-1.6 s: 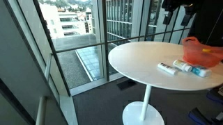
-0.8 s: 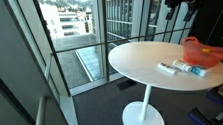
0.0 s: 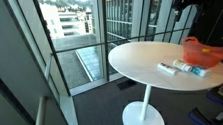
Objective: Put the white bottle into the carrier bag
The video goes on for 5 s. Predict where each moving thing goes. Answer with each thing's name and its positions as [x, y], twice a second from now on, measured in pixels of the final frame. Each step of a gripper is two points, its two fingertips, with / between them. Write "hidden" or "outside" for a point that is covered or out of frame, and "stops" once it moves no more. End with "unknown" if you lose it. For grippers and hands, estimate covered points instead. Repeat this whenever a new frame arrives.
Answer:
gripper: [195, 23]/[178, 22] [197, 25]/[179, 24] [199, 31]/[182, 31] [196, 38]/[181, 39] [197, 39]/[181, 40] [197, 42]/[183, 43] [193, 50]/[180, 51] [191, 58]/[179, 59] [190, 62]/[178, 63] [188, 64]/[178, 66] [184, 62]/[177, 63]

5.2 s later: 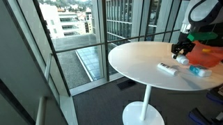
white bottle with yellow label: [180, 58] [183, 47] [191, 43] [198, 44] [206, 45] [212, 46] [212, 47] [212, 47] [207, 46] [203, 44] [199, 45]
gripper: [182, 58]/[175, 58] [186, 47]/[177, 47] [194, 44]/[185, 44] [206, 44]/[195, 43] [213, 45]/[202, 43] [217, 48]/[205, 47] [217, 49]/[206, 47] [216, 49]/[205, 47] [211, 46]/[200, 44] [207, 44]/[197, 42] [203, 46]/[194, 45]

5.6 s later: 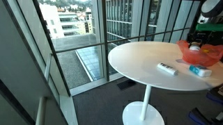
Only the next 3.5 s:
gripper: [199, 49]/[189, 48] [198, 50]/[188, 49] [200, 49]/[186, 48] [200, 47]/[185, 46] [202, 41]/[187, 41] [201, 37]/[187, 38] [203, 29]/[189, 31] [204, 27]/[191, 28]

